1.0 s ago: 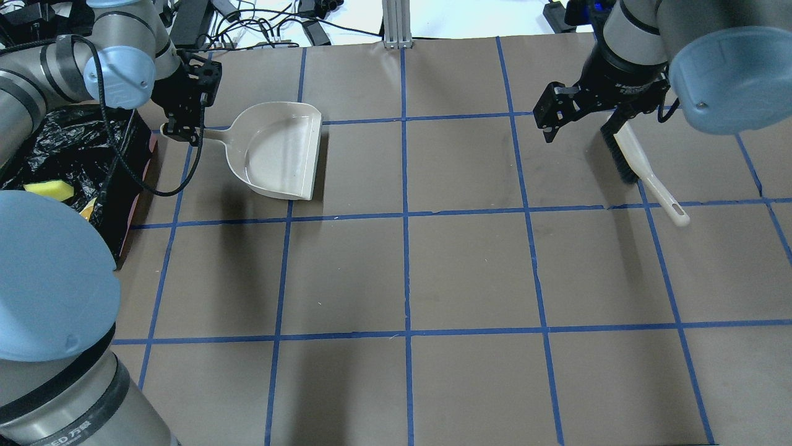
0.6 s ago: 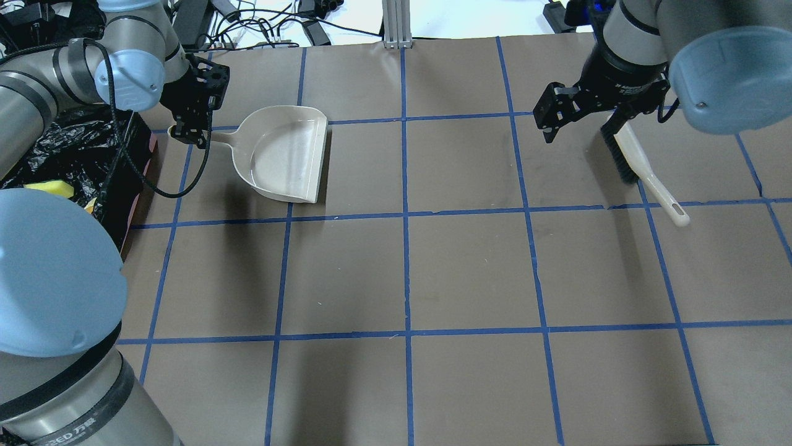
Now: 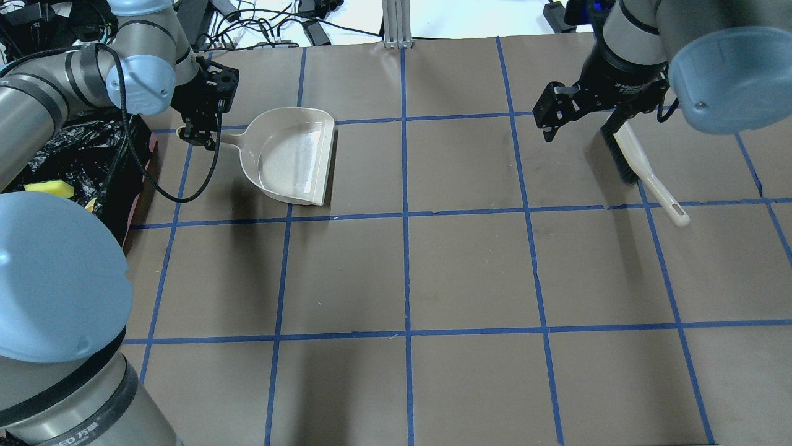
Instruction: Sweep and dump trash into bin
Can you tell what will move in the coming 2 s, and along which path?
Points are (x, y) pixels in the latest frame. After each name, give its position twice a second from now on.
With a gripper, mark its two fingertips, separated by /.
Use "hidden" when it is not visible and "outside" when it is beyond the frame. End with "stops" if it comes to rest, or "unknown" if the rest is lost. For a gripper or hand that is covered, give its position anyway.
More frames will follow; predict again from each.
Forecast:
robot's left gripper: (217, 139)/(213, 151) (215, 126)/(208, 153) (204, 85)/(206, 119) (187, 71)/(214, 101) (165, 105)/(216, 111)

